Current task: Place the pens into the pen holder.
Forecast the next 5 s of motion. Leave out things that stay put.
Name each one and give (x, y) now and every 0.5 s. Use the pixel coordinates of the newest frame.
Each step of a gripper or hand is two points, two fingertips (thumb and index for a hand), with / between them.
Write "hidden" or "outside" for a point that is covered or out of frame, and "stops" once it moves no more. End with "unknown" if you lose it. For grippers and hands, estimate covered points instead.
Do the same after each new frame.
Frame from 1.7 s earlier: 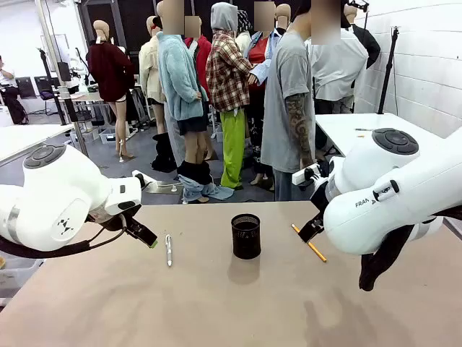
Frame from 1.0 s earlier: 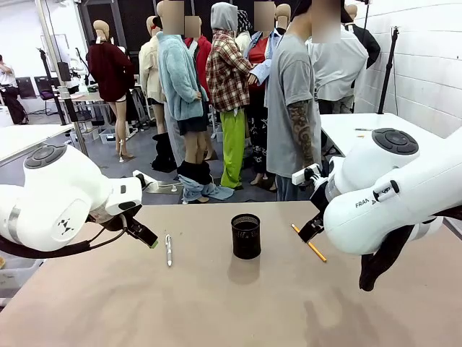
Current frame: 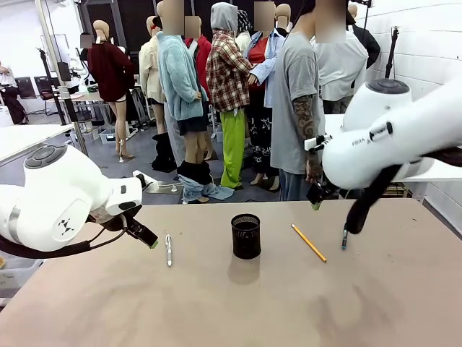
black pen with blue end: (345, 236) (345, 236) (345, 236) (345, 236) (345, 236) (345, 236) (346, 237) (342, 226) (328, 196) (272, 186) (259, 194)
hand on the left: (321, 178)/(317, 185) outside outside outside outside outside (369, 117)/(374, 121) (353, 106)/(356, 110) (334, 102)/(340, 106) outside outside
robot's right gripper: (342, 196)/(315, 206) (346, 200)/(318, 205) (363, 213)/(334, 216) (358, 227)/(330, 227) (359, 230)/(331, 229) (355, 233)/(333, 233) (347, 233)/(338, 233) (343, 227)/(339, 228) (322, 193)/(320, 195) (258, 182)/(257, 185) (259, 194)/(260, 196)

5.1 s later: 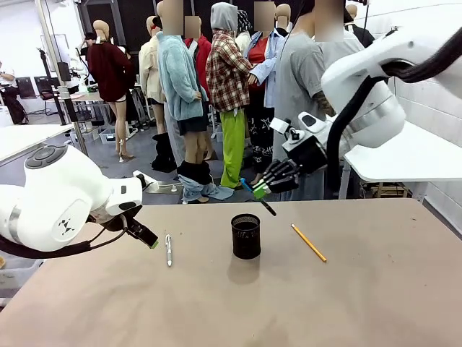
black pen with blue end: (258, 197) (245, 191) (233, 188) (232, 189) (234, 199) (237, 208) (240, 225) (242, 234) stops
hand on the left: outside outside (371, 136)/(376, 134) (374, 130)/(378, 128) (362, 117)/(365, 119) outside outside outside outside outside outside
robot's right gripper: (254, 194)/(255, 196) (231, 181)/(232, 183) (228, 185)/(229, 186) (227, 187)/(228, 189) (228, 195)/(229, 197) (232, 204)/(233, 205) (233, 211)/(235, 213) (242, 198)/(249, 206) (272, 175)/(271, 183) (289, 191)/(281, 197) (302, 204)/(290, 212)

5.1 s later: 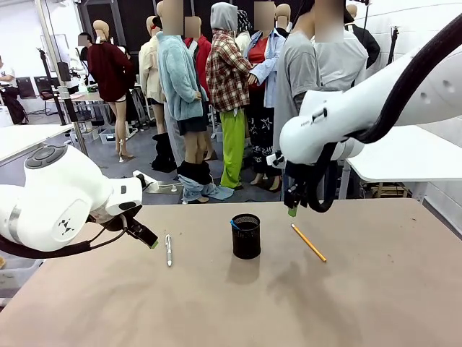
long yellow pencil: (309, 243) (309, 243) (309, 243) (309, 243) (309, 243) (308, 241) (302, 231) (284, 216) (254, 193) (238, 181) (237, 190)
short orange pencil: hidden hidden hidden hidden hidden (346, 101) hidden hidden (273, 114) (259, 122) (239, 125)
hand on the left: outside outside (357, 101)/(362, 106) (357, 100)/(362, 104) (350, 102)/(355, 106) (338, 104)/(343, 109) (311, 106)/(316, 111) (287, 107)/(292, 113) (272, 111)/(277, 121) (259, 121)/(265, 131) (242, 126)/(249, 137)
hand on the right: outside (352, 98)/(357, 100) (353, 98)/(359, 101) (355, 95)/(361, 99) (352, 96)/(357, 102) (349, 97)/(352, 106) outside outside (275, 103)/(264, 113) (269, 125)/(260, 133) (276, 158)/(274, 165)
robot's right gripper: (303, 207)/(292, 215) (304, 222)/(291, 230) (304, 228)/(291, 235) (309, 233)/(295, 240) (304, 235)/(297, 239) (302, 238)/(300, 239) (289, 226)/(288, 227) (274, 215)/(274, 216) (247, 184)/(247, 185) (228, 171)/(229, 172) (225, 176)/(225, 177)

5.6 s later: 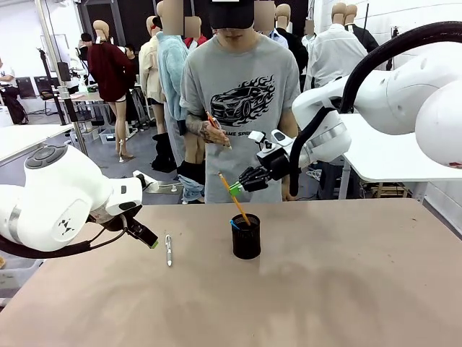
long yellow pencil: (235, 200) (236, 213) (236, 226) stops
short orange pencil: (216, 128) (212, 145) (213, 168) (226, 177) (239, 190) (245, 217) (248, 228) stops
white and gray pen: (221, 134) (217, 152) (219, 177) (231, 187) (243, 202) (246, 226) (247, 237) stops
hand on the left: (221, 131)/(230, 145) (219, 148)/(225, 164) (222, 172)/(227, 191) (234, 183)/(237, 200) (246, 199)/(245, 213) (250, 199)/(239, 205) (232, 178)/(216, 180) (217, 192)/(208, 200) (206, 200)/(203, 207) stops
hand on the right: (285, 198)/(290, 204) (291, 198)/(296, 205) (301, 197)/(305, 205) (304, 197)/(308, 205) (305, 197)/(309, 205) (305, 197)/(310, 205) (306, 197)/(310, 205) (300, 197)/(305, 205) (287, 198)/(292, 205) stops
robot's left gripper: (155, 244)/(133, 230) (155, 244)/(133, 230) (155, 244)/(133, 230) (155, 244)/(133, 230) (155, 244)/(133, 230) (155, 244)/(133, 230) (153, 242)/(130, 228) (163, 227)/(135, 221) (176, 233)/(149, 232) (177, 236)/(150, 236) (177, 247)/(150, 247)
robot's right gripper: (230, 193)/(230, 194) (230, 200)/(232, 201) (238, 191)/(242, 197) (294, 173)/(294, 181) (351, 180)/(347, 186) (379, 192)/(375, 196) stops

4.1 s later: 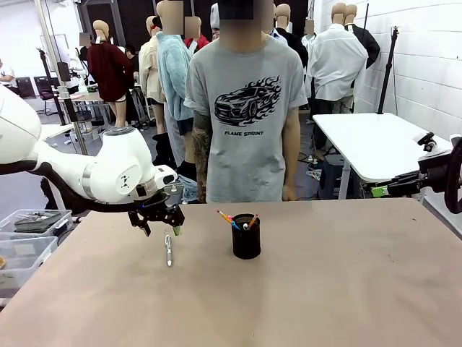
silver pen with gray grip: (169, 250) (169, 250) (169, 250) (165, 251) (161, 252) (162, 249) (180, 231) (198, 214) (216, 195) (231, 178) (237, 176)
hand on the left: (204, 200)/(201, 207) (205, 201)/(202, 209) (206, 202)/(202, 210) (209, 201)/(205, 209) stops
hand on the right: (284, 198)/(289, 205) (286, 198)/(291, 205) (287, 198)/(292, 205) (290, 199)/(295, 206) stops
robot's left gripper: (177, 233)/(151, 233) (177, 238)/(150, 238) (177, 249)/(151, 248) (172, 250)/(157, 250) (167, 250)/(164, 250) (160, 250)/(157, 249) (174, 225)/(172, 224) (202, 214)/(200, 213) (219, 198)/(218, 196) (234, 176)/(233, 175) (242, 177)/(240, 176)

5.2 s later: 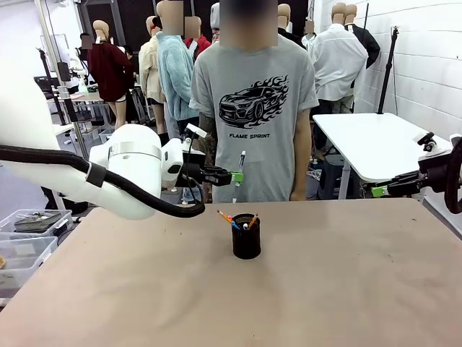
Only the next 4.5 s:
silver pen with gray grip: (239, 177) (243, 187) (248, 197) (251, 204) (251, 214) (250, 229) stops
robot's left gripper: (242, 177)/(240, 175) (249, 190)/(247, 189) (255, 199)/(254, 198) (255, 202)/(253, 200) (256, 204)/(251, 201) (256, 202)/(250, 197) (242, 185)/(235, 179) (195, 190)/(186, 184) (147, 180)/(133, 177) (146, 184)/(118, 184)

